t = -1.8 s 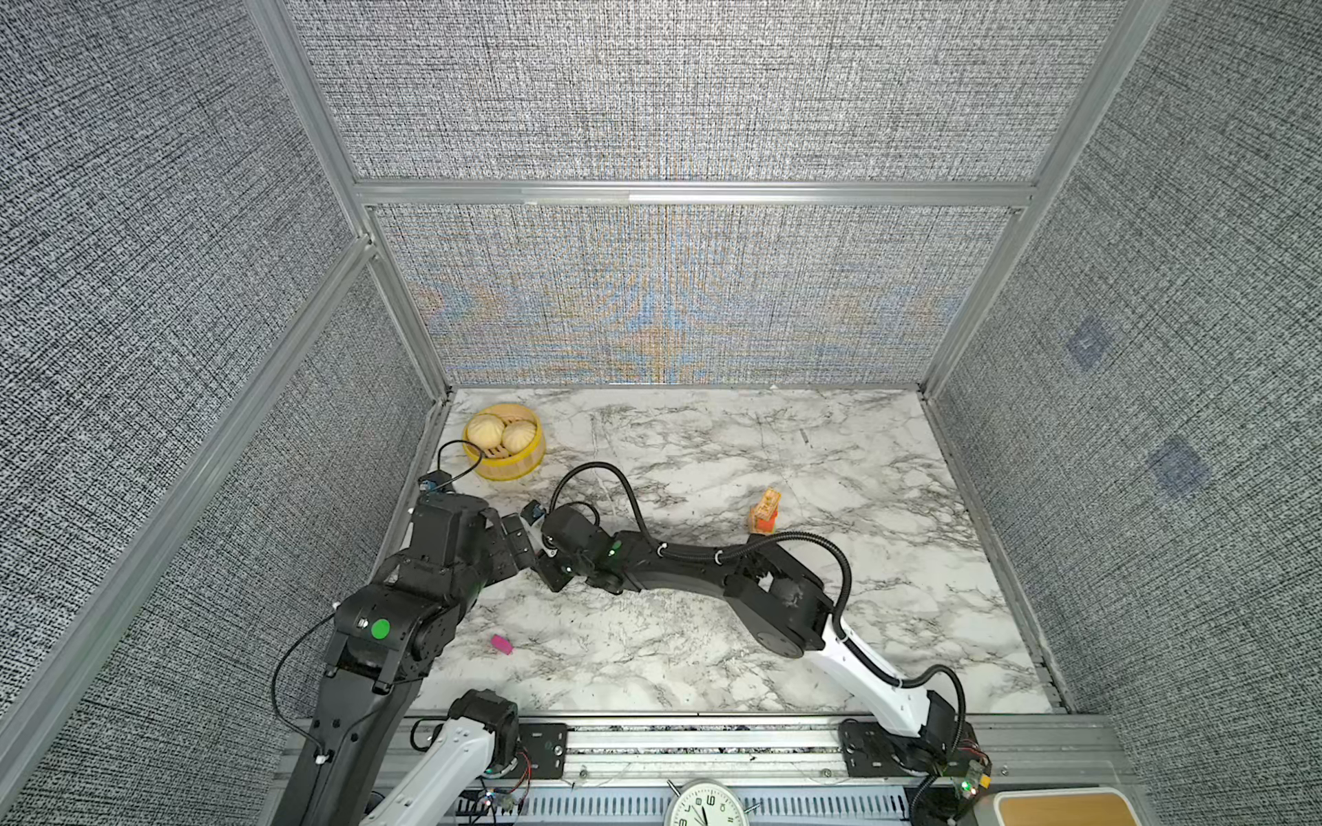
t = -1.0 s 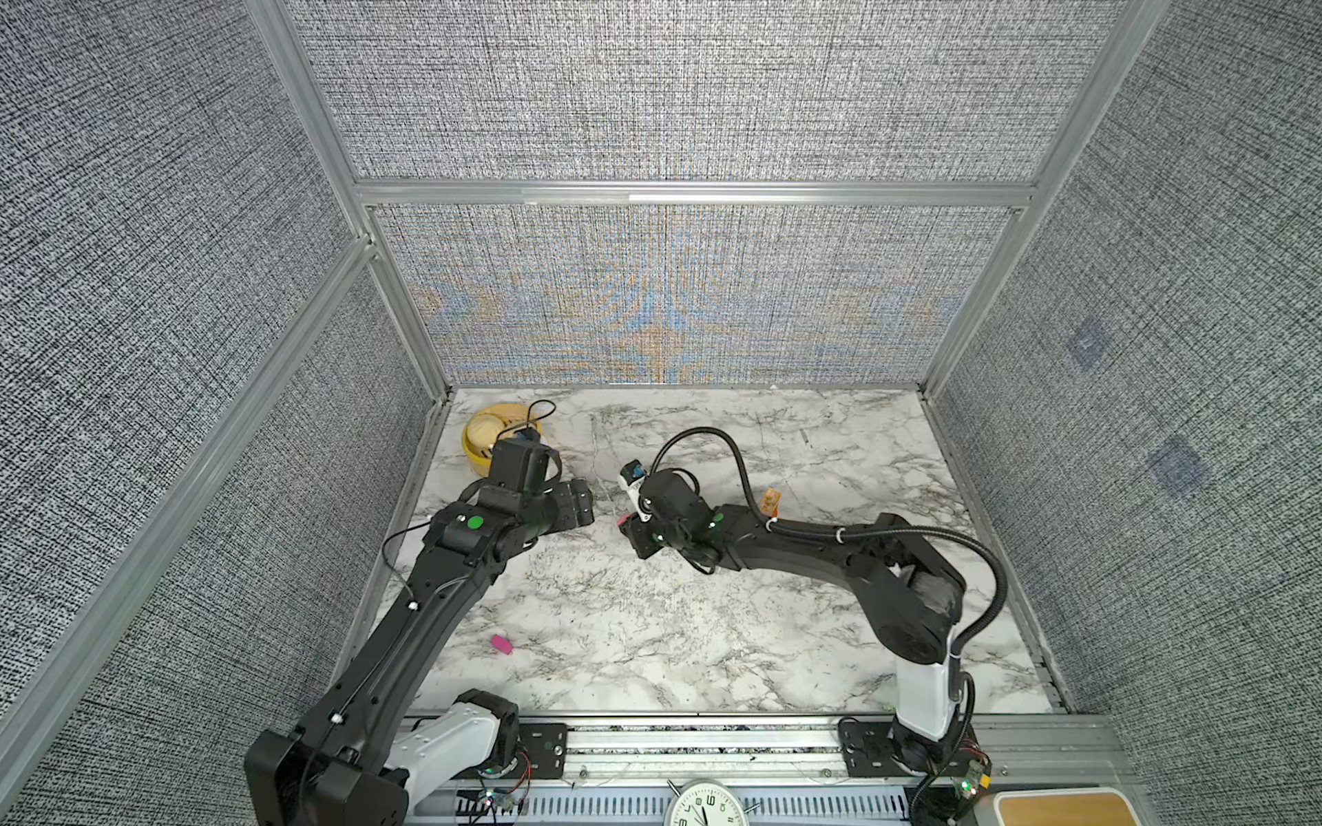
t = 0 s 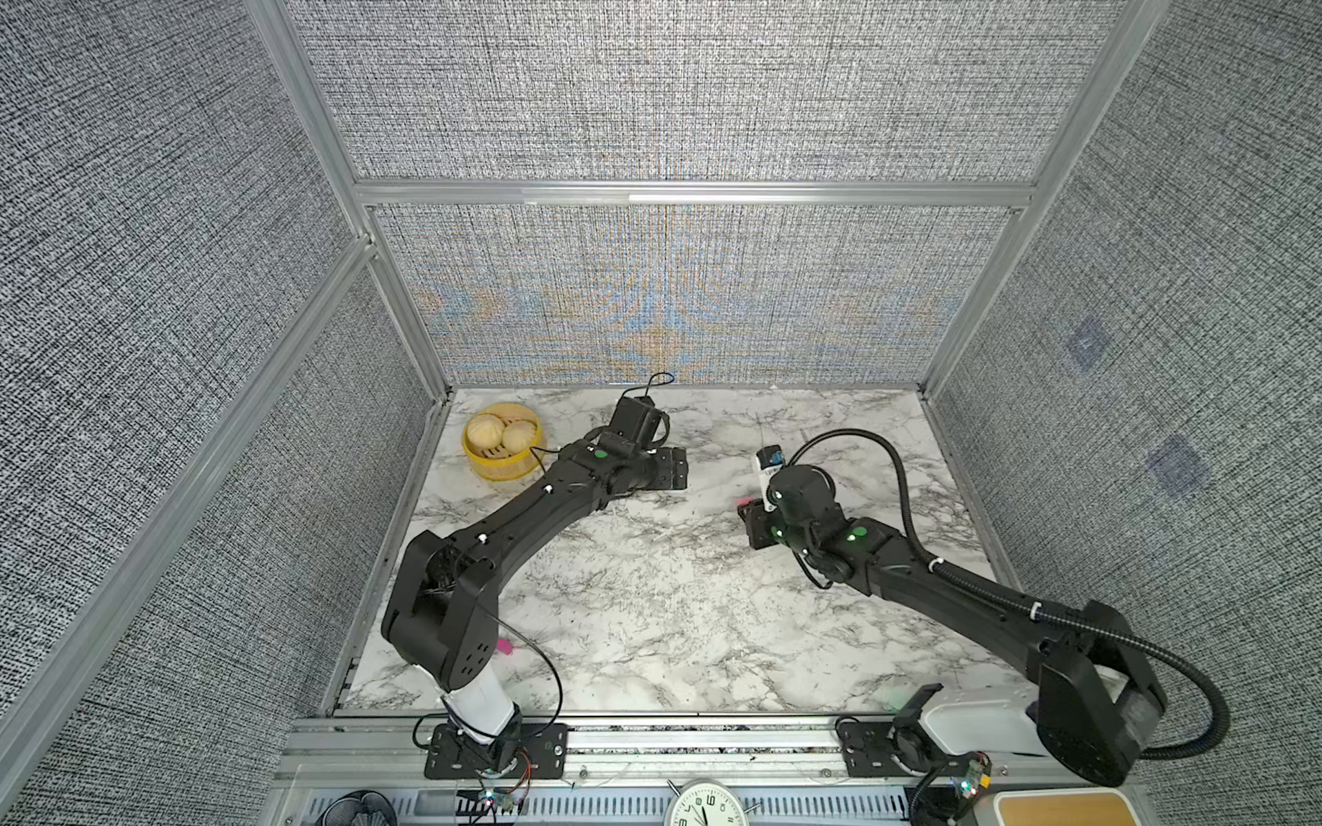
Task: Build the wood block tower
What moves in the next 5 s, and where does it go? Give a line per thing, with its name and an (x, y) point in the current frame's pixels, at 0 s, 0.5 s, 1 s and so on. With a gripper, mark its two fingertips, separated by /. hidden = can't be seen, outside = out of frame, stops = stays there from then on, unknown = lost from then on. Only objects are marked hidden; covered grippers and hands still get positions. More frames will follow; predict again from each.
robot's left gripper: (643, 470)/(686, 469) (647, 469)/(690, 469) (648, 471)/(690, 472) (643, 472)/(687, 472) (642, 476)/(685, 476) (641, 477)/(684, 477) (641, 477)/(684, 477) (641, 475)/(684, 475) (637, 474)/(681, 474) (640, 475)/(674, 473) (608, 510)/(644, 503)
robot's right gripper: (743, 509)/(755, 506) (767, 504)/(779, 502) (765, 503)/(777, 502) (763, 500)/(775, 499) (763, 496)/(775, 495) (763, 497)/(775, 496) (763, 498)/(777, 496) (761, 497)/(779, 494) (759, 495)/(782, 491) (738, 462)/(763, 458) (705, 475)/(724, 467)

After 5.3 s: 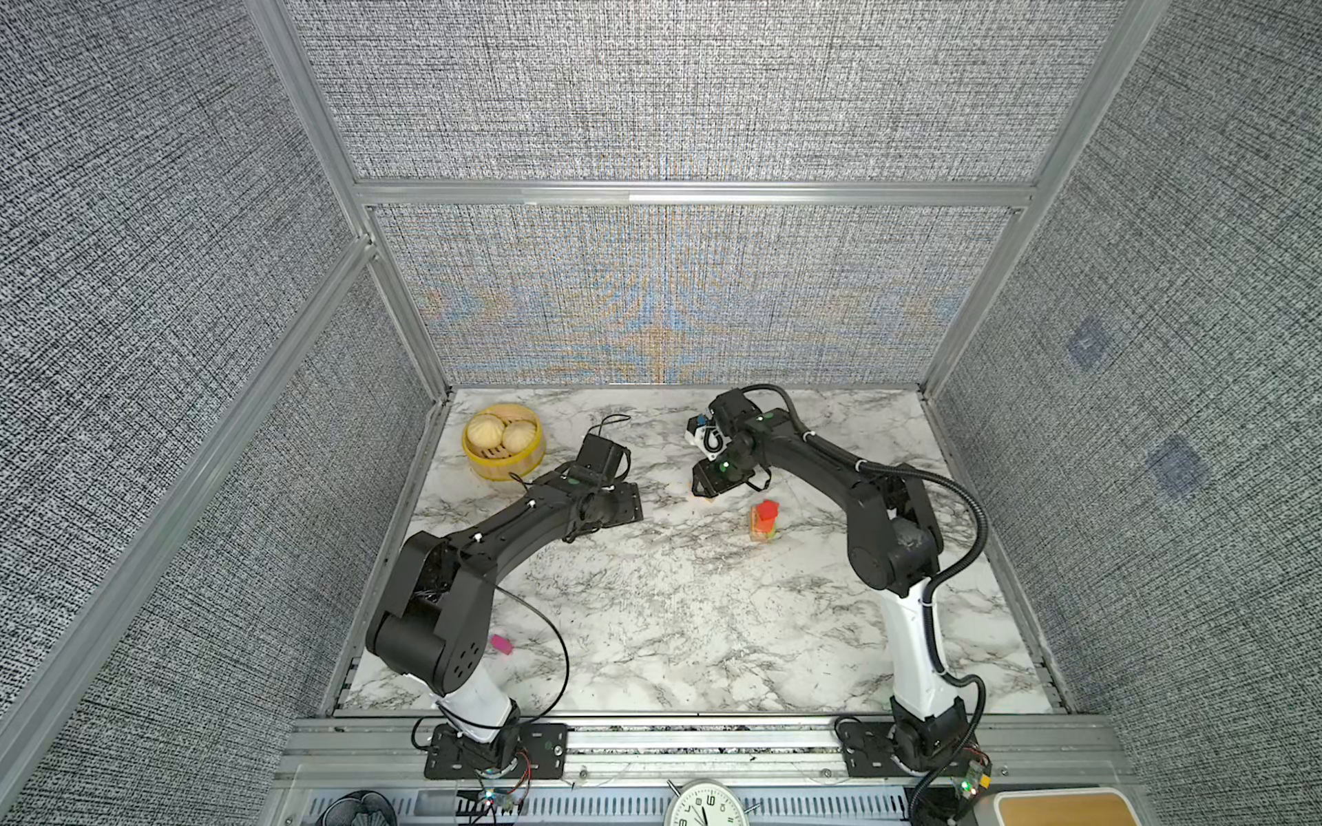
plain wooden block: (702, 487) (702, 487) (702, 487) hidden hidden hidden hidden (768, 512) stops
robot's right gripper: (695, 492)/(713, 484) (693, 490)/(710, 483) (696, 490)/(713, 481) (695, 492)/(711, 485) (698, 480)/(707, 476) (731, 469)/(742, 465) (758, 499)/(770, 495) (763, 507)/(774, 502) stops

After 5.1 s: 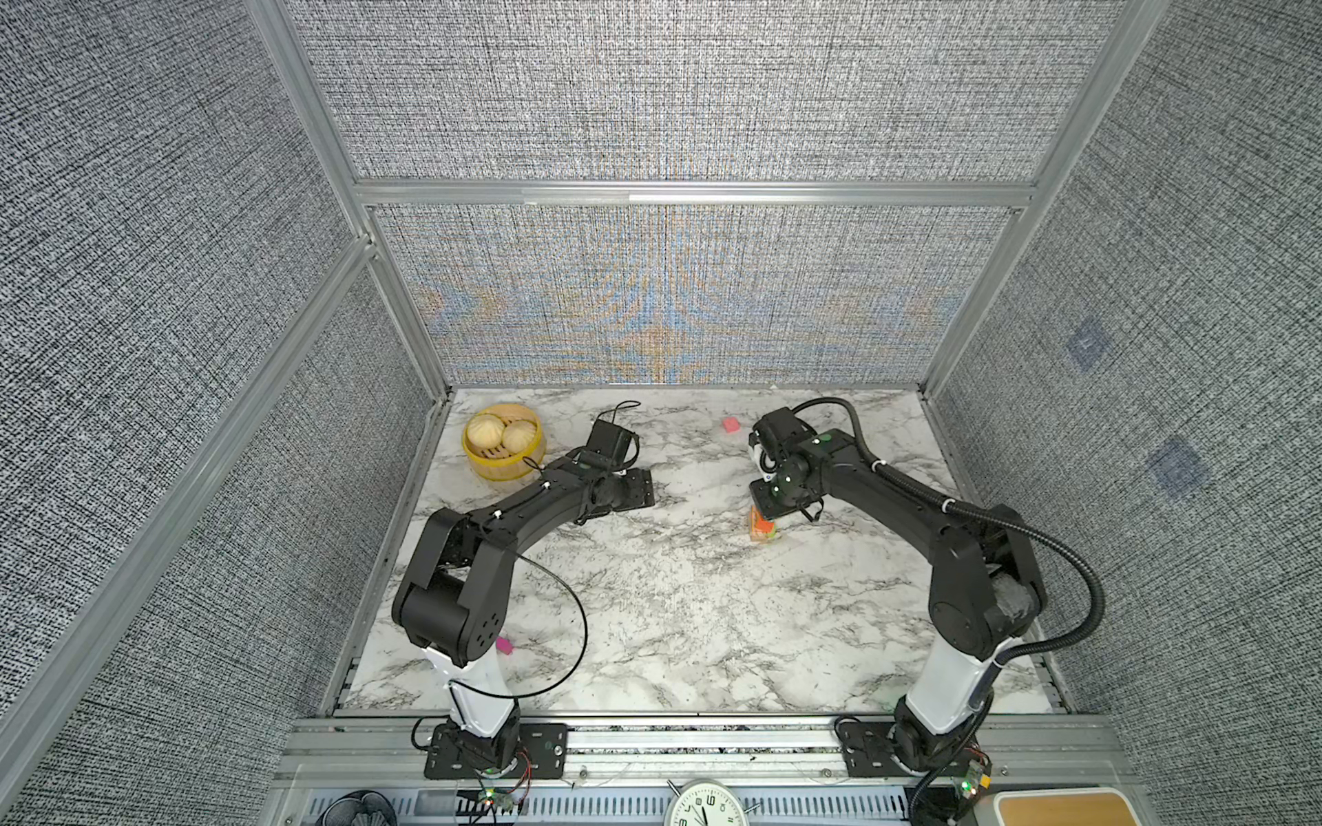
wide wooden block: hidden hidden hidden (804, 593) (804, 593) (804, 593) (802, 589) (799, 582) (773, 496) stops
robot's right gripper: (762, 509)/(778, 504) (764, 509)/(779, 504) (764, 513)/(781, 507) (764, 513)/(783, 507) (790, 565)/(816, 563) (791, 593)/(819, 592) (797, 597)/(812, 596) (784, 557)/(796, 557) (767, 502)/(779, 500) stops

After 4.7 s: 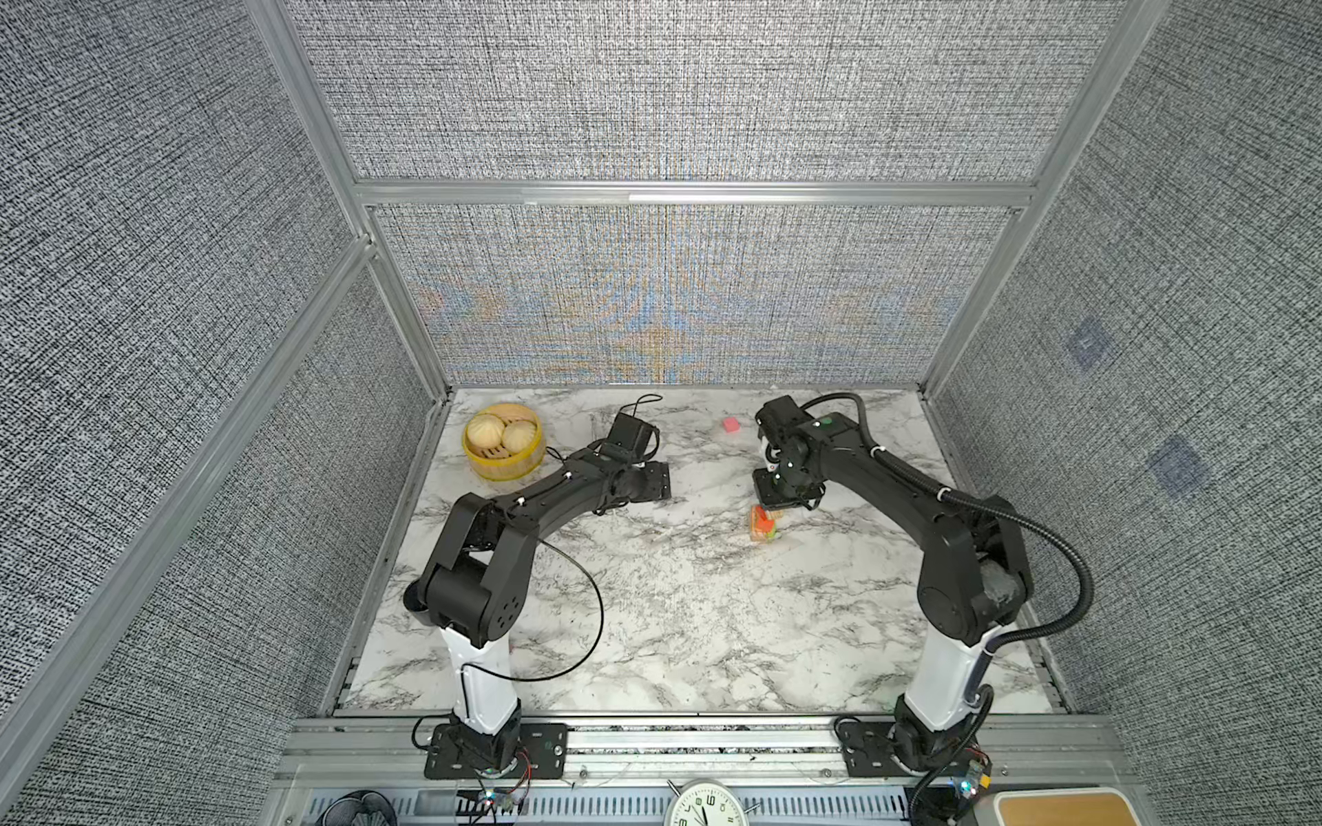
robot's left gripper: (631, 489)/(667, 485) (632, 489)/(668, 485) (632, 489)/(668, 485) (632, 489)/(668, 485) (652, 467)/(687, 466) (689, 425)/(720, 428) (702, 416)/(731, 414) (709, 413)/(735, 403) (726, 418)/(750, 410) (738, 428)/(762, 421) (732, 429)/(756, 420)
robot's right gripper: (767, 505)/(779, 503) (767, 506)/(780, 504) (765, 508)/(781, 505) (762, 508)/(781, 505) (769, 497)/(797, 494) (786, 499)/(815, 498) (788, 491)/(816, 490) (794, 494)/(821, 494) (805, 508)/(832, 508) (819, 521)/(847, 521) (824, 524)/(852, 525)

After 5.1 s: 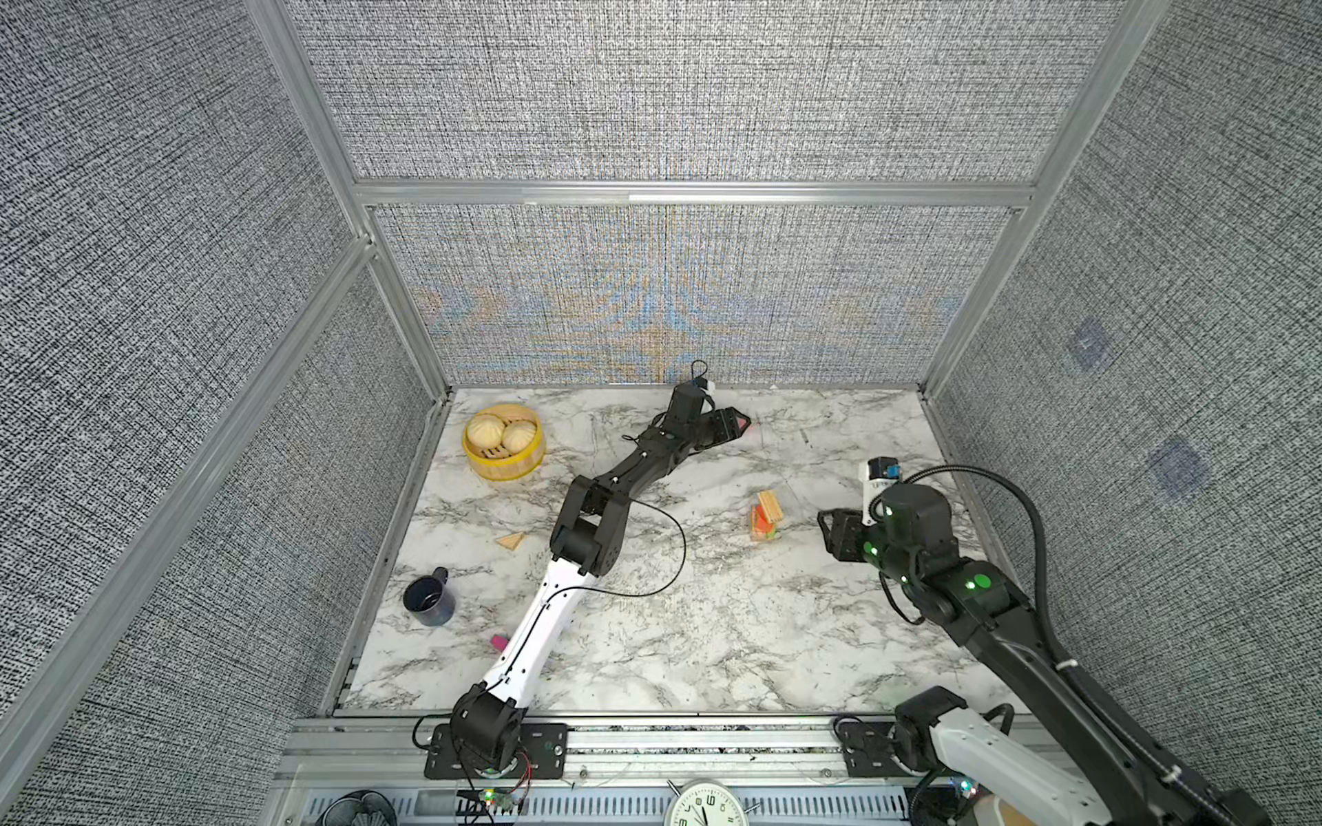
pink cube: (744, 423) (744, 423) (744, 423) (744, 423) (741, 426) (734, 433) (726, 441) (721, 444) hidden hidden hidden
robot's left gripper: (727, 429)/(749, 421) (685, 428)/(715, 420) (652, 452)/(687, 447) (631, 482)/(668, 478) (625, 487)/(663, 483) (624, 495)/(661, 491) (625, 496)/(663, 492) (624, 498)/(662, 494) (622, 498)/(659, 495) (619, 499)/(657, 496) (596, 508)/(645, 504)
robot's right gripper: (820, 515)/(848, 517) (801, 393)/(815, 406) (771, 389)/(779, 401) (741, 402)/(749, 414) (743, 404)/(750, 416) (724, 413)/(733, 424) (718, 433)/(733, 440) (709, 445)/(729, 447) (704, 447)/(726, 447) (711, 446)/(727, 446) (717, 444)/(729, 444)

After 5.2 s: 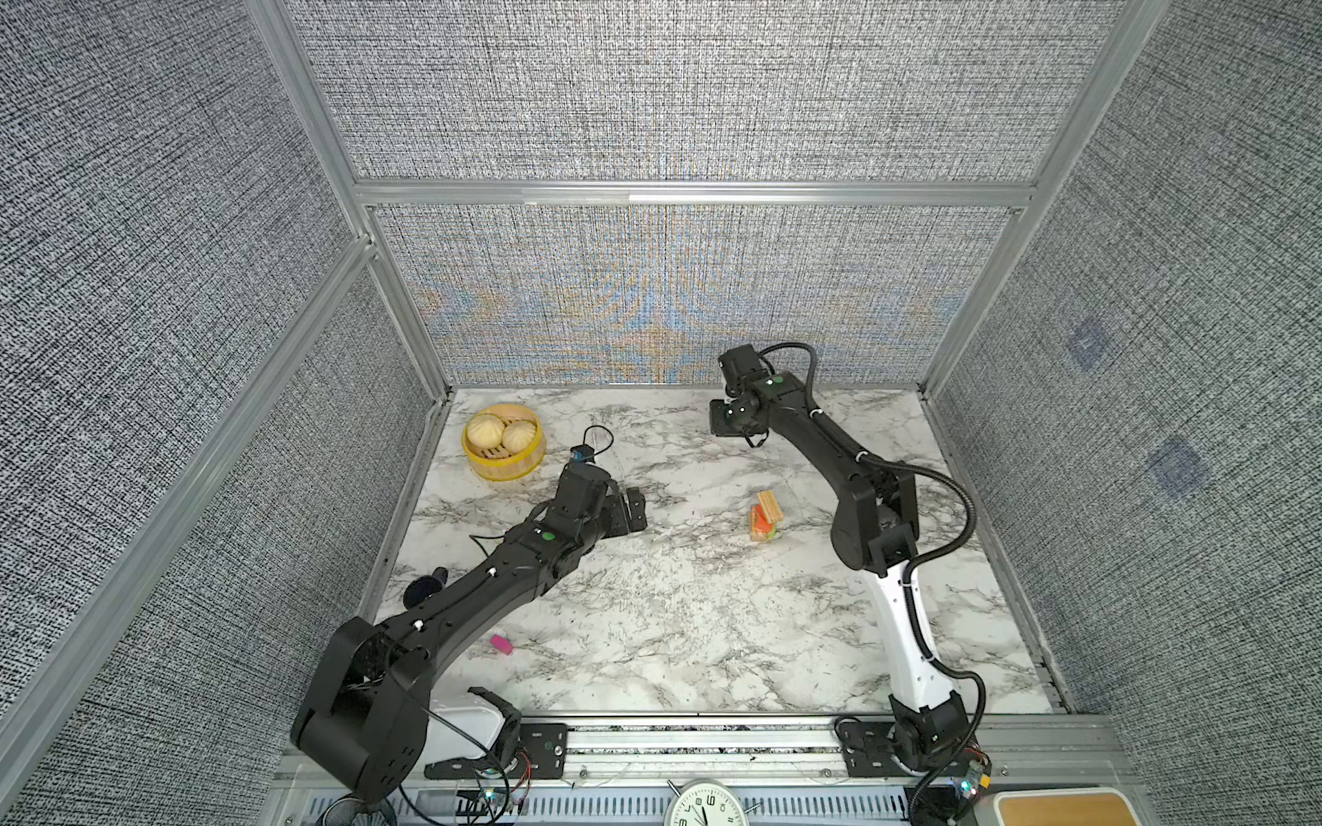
robot's left gripper: (593, 508)/(643, 499) (597, 504)/(647, 497) (598, 506)/(649, 501) (598, 510)/(649, 505) (600, 511)/(650, 507) (601, 511)/(651, 506) (603, 511)/(653, 507) (603, 510)/(653, 506) (566, 523)/(610, 508) (504, 596)/(545, 569) (488, 651)/(527, 617)
robot's right gripper: (718, 426)/(731, 426) (756, 455)/(770, 454) (764, 492)/(778, 490) (765, 500)/(779, 498) (766, 502)/(779, 500) (765, 500)/(779, 498) (762, 500)/(780, 498) (759, 498)/(784, 495) (753, 461)/(781, 461) (695, 421)/(718, 421) (682, 423)/(703, 423)

